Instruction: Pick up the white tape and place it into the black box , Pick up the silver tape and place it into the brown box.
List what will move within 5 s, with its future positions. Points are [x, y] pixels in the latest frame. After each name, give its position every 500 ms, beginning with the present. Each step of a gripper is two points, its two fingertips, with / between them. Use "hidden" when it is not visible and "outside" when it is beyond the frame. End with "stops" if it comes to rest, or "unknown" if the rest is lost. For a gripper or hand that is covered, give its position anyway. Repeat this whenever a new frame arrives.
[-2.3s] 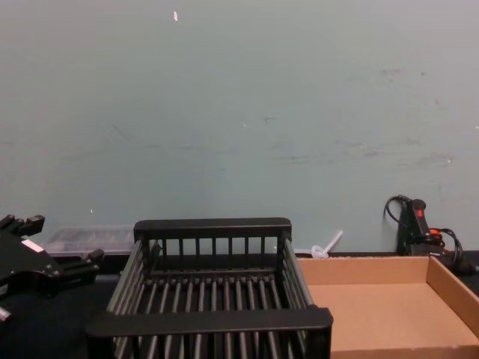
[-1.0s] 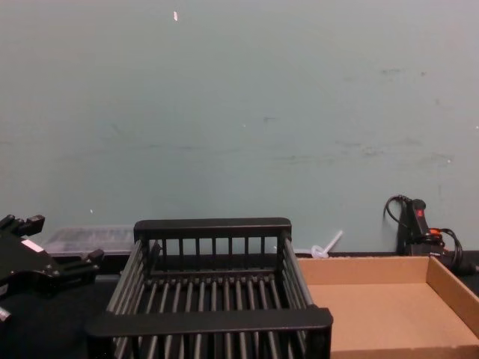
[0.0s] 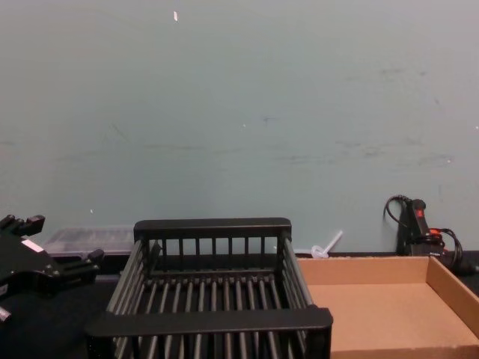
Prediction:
silver tape roll: hidden hidden [440, 328] [433, 311] [421, 281] [424, 304] [426, 323] stops
robot's right gripper: outside outside [456, 328]/[463, 325] [445, 268]/[453, 266] [433, 256]/[441, 254] [434, 255]/[441, 253] [425, 257]/[446, 251] [412, 260]/[457, 248] [410, 262]/[461, 248] [415, 262]/[466, 246] [413, 312]/[463, 290]

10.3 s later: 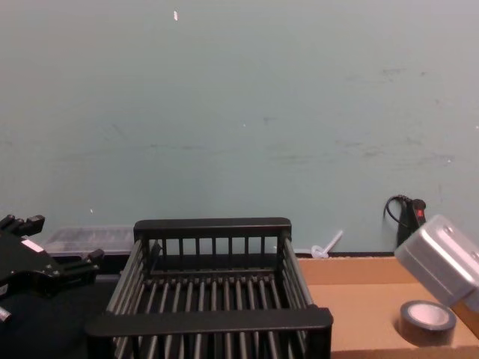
white tape roll: hidden hidden hidden [303, 326] [290, 309] [273, 287] [257, 265] [254, 274] [253, 330] stops
robot's right gripper: outside outside outside [325, 313]/[330, 309] [319, 249]/[324, 246] [299, 235]/[304, 232] [278, 228]/[283, 226] [276, 228]/[281, 225] [269, 231]/[284, 223] [257, 237]/[293, 217] [253, 240]/[298, 215]

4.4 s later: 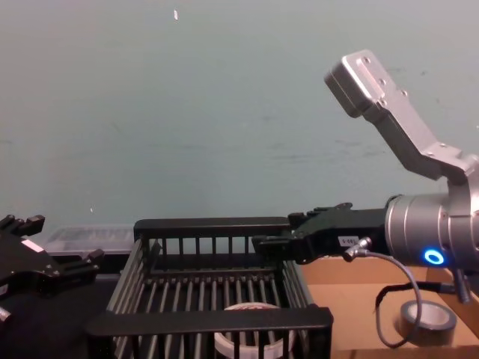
robot's right gripper: [259, 236]/[291, 218] [253, 240]/[298, 215] [251, 239]/[297, 214] [298, 208]/[349, 182] [361, 213]/[420, 191] [390, 230]/[451, 210] stops

